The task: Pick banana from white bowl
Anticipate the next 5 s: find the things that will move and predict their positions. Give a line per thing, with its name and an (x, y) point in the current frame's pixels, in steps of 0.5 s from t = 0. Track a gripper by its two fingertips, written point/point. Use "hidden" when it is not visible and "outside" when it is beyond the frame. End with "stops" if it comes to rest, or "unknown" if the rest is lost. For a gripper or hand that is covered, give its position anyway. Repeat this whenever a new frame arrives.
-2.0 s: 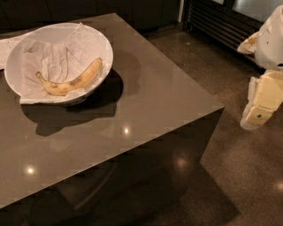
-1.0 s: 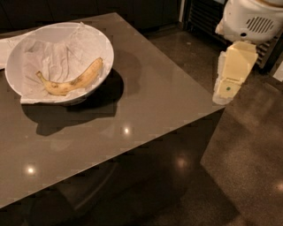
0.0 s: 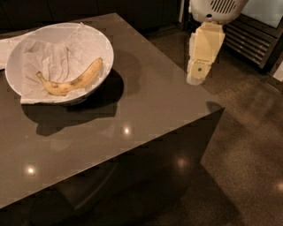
robot gripper: (195, 83)/(193, 74) (177, 65)/(176, 58) (163, 58)/(161, 51) (151, 55)/(150, 48) (143, 51)/(141, 45) (131, 47)/(130, 41) (115, 44)/(114, 38) (111, 44)/(109, 39) (103, 48)/(101, 42) (93, 53)/(91, 47) (86, 54)/(84, 48)

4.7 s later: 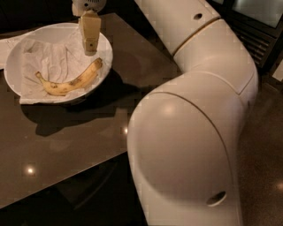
robot gripper: (90, 54)/(88, 48) (85, 55)/(82, 48) (81, 60)/(79, 52) (78, 68)/(76, 58) (75, 75)/(74, 64) (74, 81)/(73, 69) (74, 84)/(73, 71) (74, 85)/(73, 73) (75, 87)/(74, 74) (76, 89)/(75, 75) (78, 90)/(76, 77)

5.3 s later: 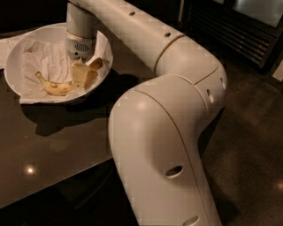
yellow banana: (73, 82) (73, 82) (73, 82) (72, 81) (72, 79) (70, 74) (67, 66) (69, 62) (77, 61) (85, 59) (85, 57)
robot gripper: (78, 90)/(76, 77) (77, 89)/(75, 78) (76, 89)/(75, 79) (76, 88)/(75, 79) (76, 87)/(75, 78) (75, 82)/(74, 73) (73, 75)/(72, 66) (75, 72)/(74, 63) (82, 72)/(82, 62) (88, 72)/(88, 61) (89, 70)/(88, 59)

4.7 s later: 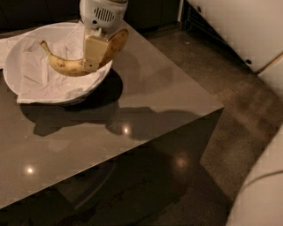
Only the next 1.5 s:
yellow banana: (87, 58) (84, 57) (91, 53) (106, 50)
robot gripper: (90, 71)/(90, 60) (88, 70)/(87, 59) (93, 67)/(92, 56) (105, 66)/(105, 54)

